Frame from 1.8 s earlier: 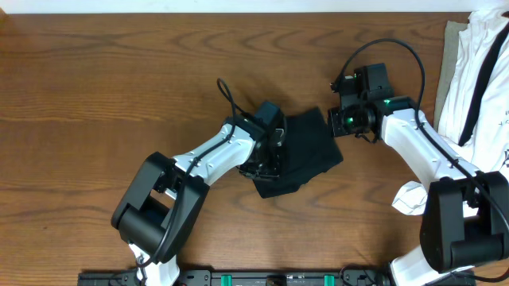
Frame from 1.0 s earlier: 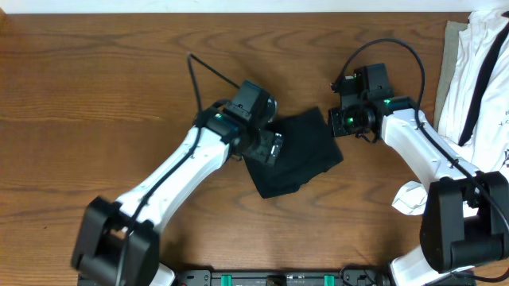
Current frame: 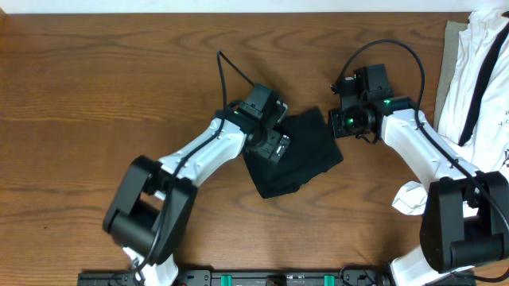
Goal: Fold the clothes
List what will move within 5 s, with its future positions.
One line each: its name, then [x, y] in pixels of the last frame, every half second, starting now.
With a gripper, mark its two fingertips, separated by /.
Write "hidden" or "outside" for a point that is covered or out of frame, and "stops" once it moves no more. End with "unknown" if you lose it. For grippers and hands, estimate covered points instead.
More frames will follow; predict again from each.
folded black garment: [292, 152] [290, 152] [289, 151] [269, 129] [252, 116] [220, 95] [176, 67] [161, 60] [181, 54] [165, 68] [138, 79]
robot's left gripper: [252, 132]/[282, 150] [261, 142]/[273, 149] [267, 143]/[268, 144] [255, 119]/[257, 120] [236, 110]/[238, 111] [207, 95]/[209, 95] [154, 66]/[156, 65] [158, 60]/[160, 60] [175, 48]/[176, 48] [150, 65]/[152, 65] [106, 84]/[135, 68]
robot's right gripper: [331, 124]/[334, 123] [331, 124]/[334, 124] [335, 123]/[335, 123] [356, 118]/[361, 118] [348, 120]/[383, 120] stops

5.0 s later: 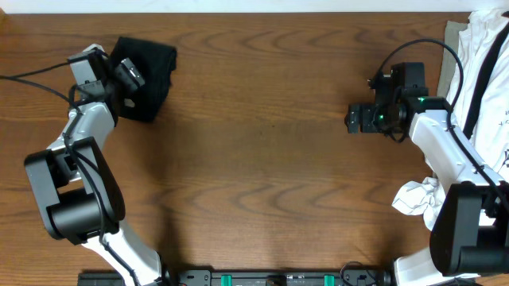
robot's left gripper: [106, 84]/[135, 68] [81, 65]/[113, 46] [131, 73]/[132, 72] [151, 96]/[152, 96] [134, 63]/[135, 63] [122, 78]/[122, 77] [121, 95]/[122, 95] [110, 55]/[110, 54] [146, 70]/[147, 69] [151, 60]/[152, 60] [137, 55]/[143, 51]

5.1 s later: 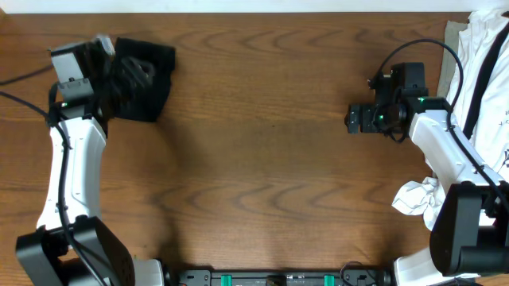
robot's left gripper: [140, 77]/[152, 68] [115, 149]/[144, 127] [102, 152]/[137, 128] stops
robot's right gripper: [348, 120]/[384, 121] [348, 120]/[384, 121] [348, 120]/[384, 121] [348, 120]/[384, 121] [348, 120]/[384, 121] [348, 120]/[384, 121] [356, 106]/[394, 106] [387, 95]/[439, 90] [407, 162]/[467, 154] [381, 168]/[432, 159] [373, 154]/[421, 146]

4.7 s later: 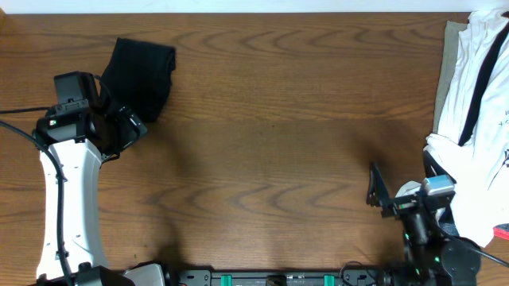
robot's left gripper: [101, 153]/[137, 129] [101, 153]/[137, 129] [101, 153]/[137, 129] [101, 153]/[137, 129] [101, 153]/[137, 129] [100, 153]/[136, 129] [81, 169]/[121, 141] [110, 187]/[153, 169] [127, 211]/[166, 194] [123, 168]/[160, 156] [129, 162]/[166, 153]
robot's right gripper: [374, 160]/[423, 151] [372, 154]/[419, 148] [366, 160]/[410, 154] stops

